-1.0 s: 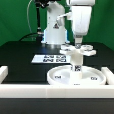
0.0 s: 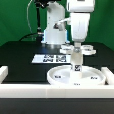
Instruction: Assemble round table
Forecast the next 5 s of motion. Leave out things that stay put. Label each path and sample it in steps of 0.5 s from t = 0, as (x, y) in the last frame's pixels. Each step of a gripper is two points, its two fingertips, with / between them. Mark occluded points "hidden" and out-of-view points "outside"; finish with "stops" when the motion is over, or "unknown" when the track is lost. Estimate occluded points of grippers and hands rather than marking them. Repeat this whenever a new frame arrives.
gripper: (78, 52)/(77, 48) (77, 51)/(77, 48) (74, 51)/(81, 49) (71, 50)/(83, 49) (71, 50)/(84, 50) (72, 49)/(83, 50) (74, 49)/(81, 51) (76, 49)/(78, 51) (79, 49)/(76, 51) (80, 45)/(76, 47) (79, 44)/(79, 45)

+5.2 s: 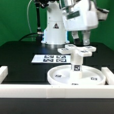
gripper: (78, 44)/(84, 45) (78, 44)/(93, 44) (75, 46)/(95, 44) (76, 46)/(96, 44) (77, 46)/(93, 44) (78, 47)/(89, 44) (75, 48)/(81, 45) (75, 51)/(80, 47) (75, 51)/(79, 48) (75, 51)/(80, 48) (72, 50)/(83, 49)

